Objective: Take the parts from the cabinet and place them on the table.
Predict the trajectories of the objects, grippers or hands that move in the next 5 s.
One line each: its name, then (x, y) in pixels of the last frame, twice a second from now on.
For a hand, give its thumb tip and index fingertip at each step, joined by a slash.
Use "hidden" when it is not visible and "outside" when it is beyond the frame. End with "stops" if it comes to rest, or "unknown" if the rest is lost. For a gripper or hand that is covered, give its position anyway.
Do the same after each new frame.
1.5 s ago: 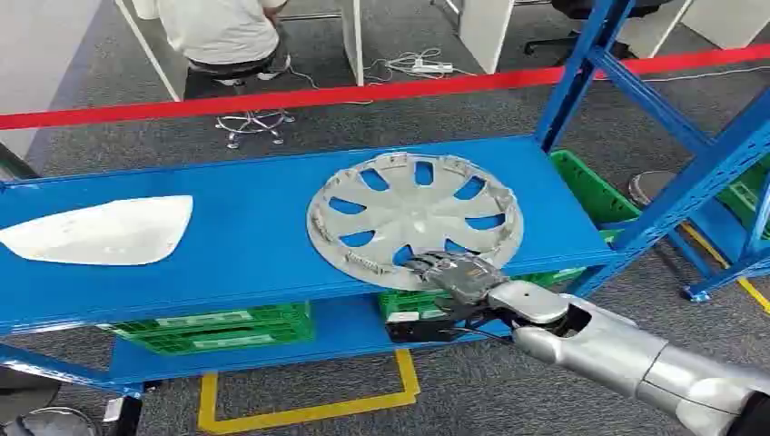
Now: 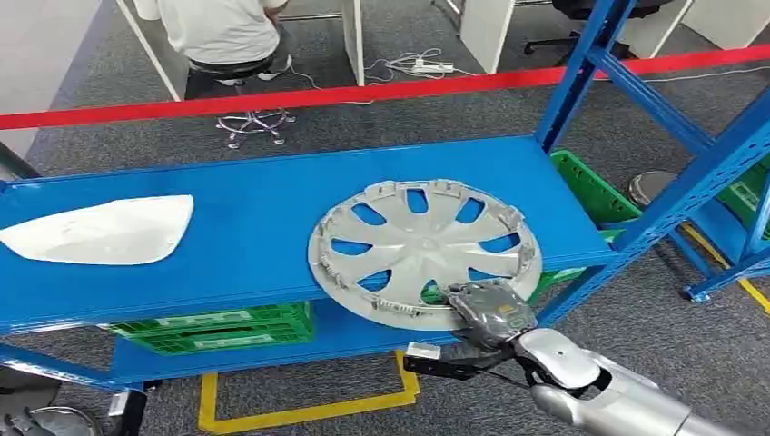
gray plastic hubcap: (425, 255) (425, 260) (426, 265) (426, 267) (427, 269) (425, 268) (422, 266) (416, 263) stops
right robot hand: (455, 326)/(440, 290) (458, 330)/(446, 296) (461, 333)/(452, 301) (463, 334)/(454, 305) (464, 334)/(455, 307) (462, 332)/(452, 306) (457, 329)/(448, 303) (450, 325)/(442, 297) stops
left robot hand: (28, 411)/(7, 418) (68, 402)/(52, 409) (109, 393)/(96, 400) (108, 398)/(95, 406) (98, 406)/(84, 414) outside outside outside outside outside outside

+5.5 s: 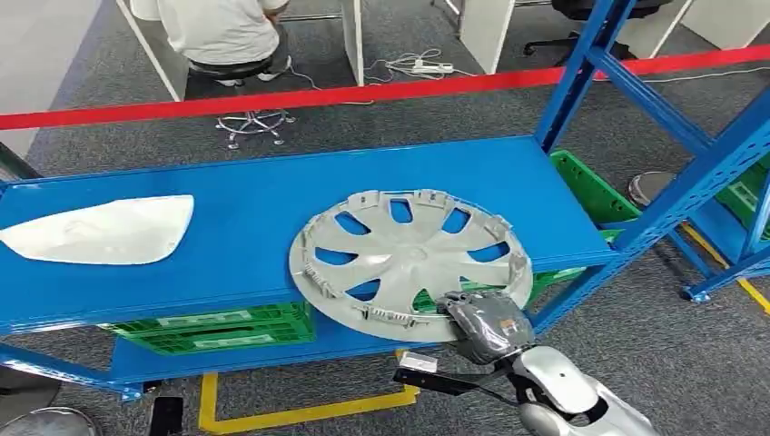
gray plastic hubcap: (410, 265) (410, 265) (408, 266) (405, 267) (402, 268) (364, 296) (304, 342) (243, 388) (239, 403) (235, 393) (240, 392)
right robot hand: (448, 325)/(437, 301) (448, 325)/(437, 301) (445, 326)/(434, 302) (443, 327)/(433, 303) (442, 329)/(432, 305) (425, 342)/(418, 312) (398, 363)/(395, 322) (371, 384)/(372, 333) (364, 392)/(356, 341) (359, 385)/(353, 340) (363, 392)/(355, 350)

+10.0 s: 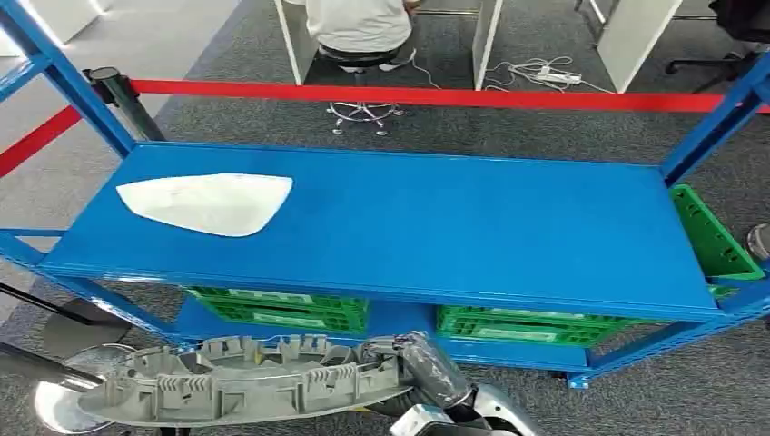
gray plastic hubcap: (245, 384) (245, 385) (243, 388) (235, 403) (233, 407) (241, 416) (243, 412) (239, 408) (233, 404) (236, 407) (245, 414)
right robot hand: (361, 399)/(357, 357) (360, 400)/(356, 358) (358, 403)/(355, 361) (355, 414)/(354, 368) (357, 419)/(357, 373) (359, 425)/(363, 378) (358, 422)/(363, 375) (349, 413)/(354, 369) (340, 404)/(344, 363) (336, 405)/(338, 364) (337, 415)/(334, 371)

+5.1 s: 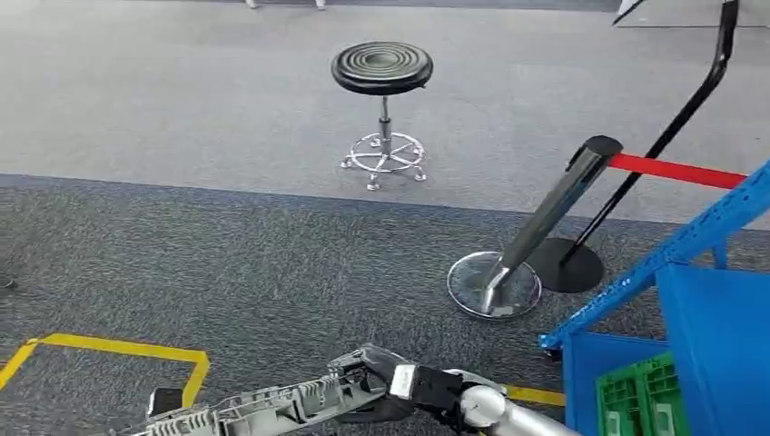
gray plastic hubcap: (247, 416) (238, 420) (236, 422) (238, 414) (237, 414) (231, 411) (227, 411) (220, 406) (207, 357) (212, 318) (240, 304)
right robot hand: (337, 417)/(333, 372) (328, 418)/(325, 375) (327, 417)/(324, 372) (336, 411)/(334, 369) (339, 407)/(335, 367) (334, 403)/(331, 364) (324, 398)/(321, 361) (317, 388)/(313, 352) (301, 346)/(295, 312) (295, 322)/(291, 286) (312, 317)/(312, 283)

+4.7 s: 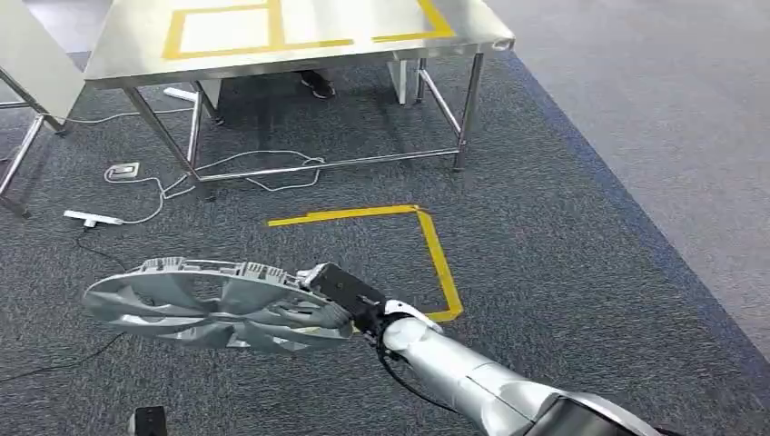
gray plastic hubcap: (220, 306) (254, 302) (255, 304) (256, 305) (254, 304) (248, 301) (244, 291) (248, 268) (253, 245) (235, 230) (230, 239)
right robot hand: (297, 317)/(294, 281) (321, 318)/(325, 284) (323, 321)/(327, 287) (325, 324)/(330, 289) (324, 323)/(328, 288) (320, 317)/(324, 284) (319, 308)/(323, 275) (325, 292)/(330, 259) (331, 276)/(337, 242) (322, 264)/(326, 227) (317, 271)/(322, 234)

